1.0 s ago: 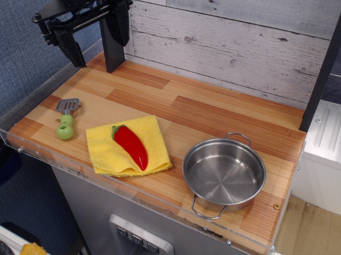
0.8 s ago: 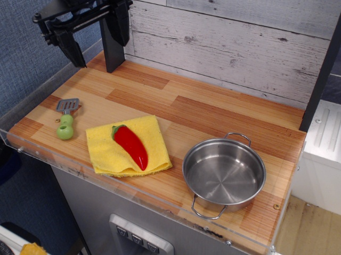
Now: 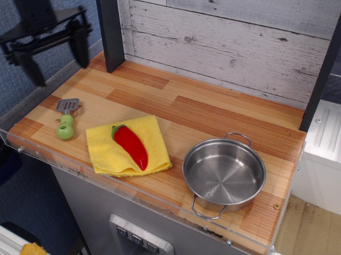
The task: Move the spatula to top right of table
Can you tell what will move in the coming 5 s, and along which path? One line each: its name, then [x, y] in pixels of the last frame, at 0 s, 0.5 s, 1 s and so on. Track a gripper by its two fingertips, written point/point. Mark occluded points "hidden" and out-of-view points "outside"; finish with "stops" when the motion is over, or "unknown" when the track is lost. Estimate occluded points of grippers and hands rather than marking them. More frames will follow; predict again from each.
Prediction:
spatula with green handle: [66, 118] [66, 118] [66, 118] [66, 118] [63, 118] [60, 102] [58, 48] [127, 40] [201, 46] [237, 74] [244, 97]
black robot gripper: [42, 86]/[85, 67] [36, 109]/[78, 94] [40, 134]/[79, 123] [48, 133]/[83, 122] [56, 131]/[75, 126] [54, 116]/[72, 110] [54, 63]/[72, 54] [124, 57]/[142, 47] [199, 63]/[216, 54] [235, 92]/[252, 84] [244, 115]/[258, 108]

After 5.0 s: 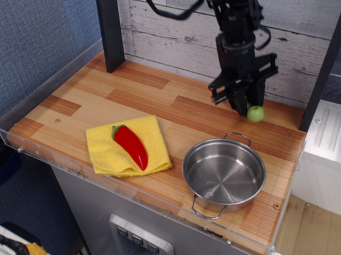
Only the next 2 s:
spatula with green handle: [244, 97] [245, 103] [246, 109] stops
black robot gripper: [244, 115]/[258, 108] [242, 121]/[263, 110] [241, 127]/[268, 112] [238, 121]/[269, 101] [230, 75]/[264, 47]

